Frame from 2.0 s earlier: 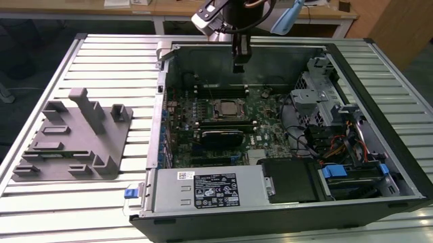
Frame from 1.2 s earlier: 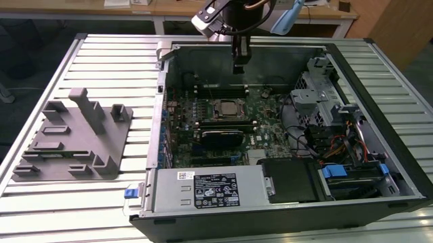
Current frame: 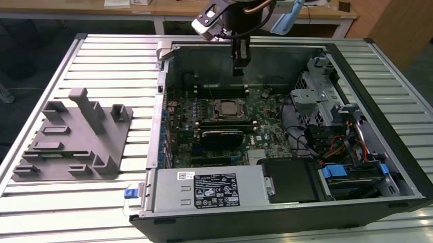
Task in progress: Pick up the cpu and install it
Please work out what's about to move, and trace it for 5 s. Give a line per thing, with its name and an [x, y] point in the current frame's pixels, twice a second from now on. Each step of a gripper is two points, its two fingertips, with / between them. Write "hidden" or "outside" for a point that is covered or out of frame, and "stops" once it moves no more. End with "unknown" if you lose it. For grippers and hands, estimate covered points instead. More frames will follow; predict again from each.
gripper: [237, 75]/[237, 75] [237, 76]/[237, 76] [237, 77]/[237, 77] [237, 77]/[237, 77] [236, 78]/[236, 78] [236, 79]/[236, 79] [236, 79]/[236, 79] [236, 80]/[236, 80] [236, 81]/[236, 81] stops

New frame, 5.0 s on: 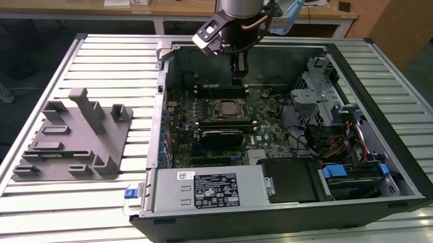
gripper: [235, 84]/[235, 84] [235, 85]/[235, 85] [235, 87]/[235, 87] [235, 89]/[235, 89] [235, 91]/[235, 91] stops

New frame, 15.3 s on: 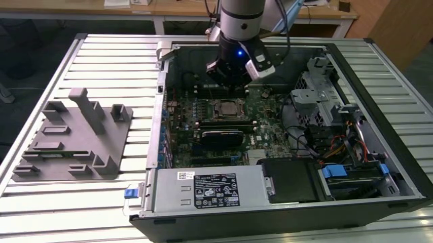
gripper: [230, 95]/[230, 95] [230, 96]/[229, 96] [229, 97]/[229, 97] [229, 98]/[228, 98] [228, 99]/[228, 99] [228, 99]/[227, 99] [227, 100]/[226, 100] [226, 100]/[225, 100] [224, 101]/[224, 101] stops

